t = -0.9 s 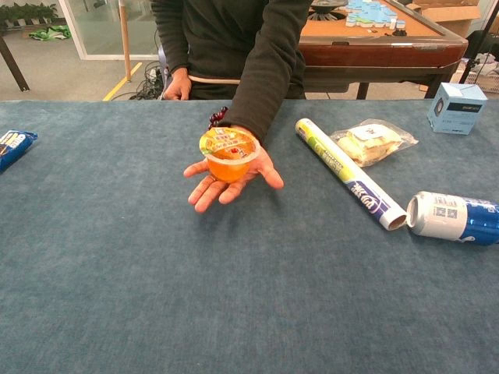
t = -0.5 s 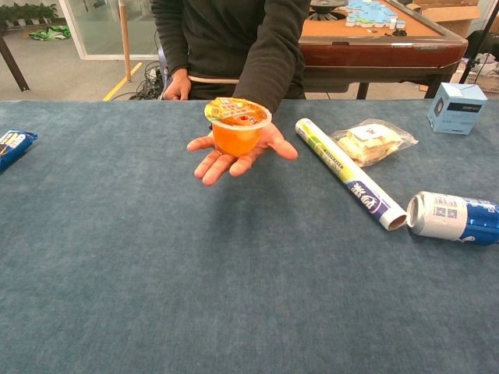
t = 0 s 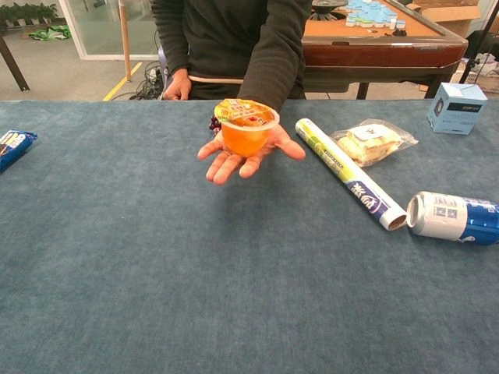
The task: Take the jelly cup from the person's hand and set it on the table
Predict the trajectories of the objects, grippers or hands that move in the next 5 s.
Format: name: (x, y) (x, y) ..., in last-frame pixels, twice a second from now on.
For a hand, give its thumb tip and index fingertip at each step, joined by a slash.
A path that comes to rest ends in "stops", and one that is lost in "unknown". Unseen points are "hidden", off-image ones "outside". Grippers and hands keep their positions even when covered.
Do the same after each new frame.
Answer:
orange jelly cup: (246, 127) (249, 127) (249, 129) (253, 127) (258, 126) (261, 129) (256, 119) (198, 87) (148, 124) (143, 152) (137, 162)
white robot hand: outside (72, 129)/(135, 35) (151, 127)/(208, 55) (207, 134)/(265, 75) (231, 144)/(284, 98) (243, 146)/(286, 110) (245, 135)/(281, 99) (186, 104)/(224, 65) (138, 139)/(173, 105) (135, 167)/(165, 134) (128, 158)/(159, 109)
human hand on the right: (303, 156)/(242, 175) (306, 156)/(246, 174) (306, 159)/(245, 177) (311, 158)/(250, 175) (315, 158)/(256, 174) (316, 161)/(258, 177) (314, 158)/(253, 170) (309, 161)/(248, 173) stops

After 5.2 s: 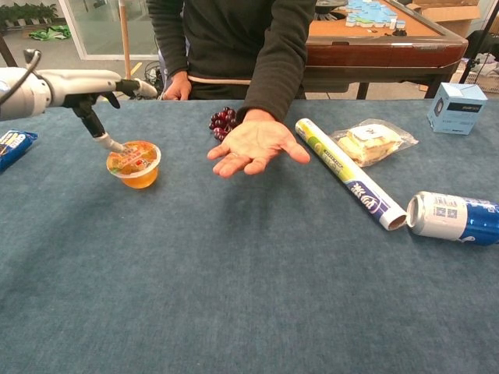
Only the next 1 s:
white robot hand: (126, 150)/(156, 93) (43, 130)/(66, 58) outside

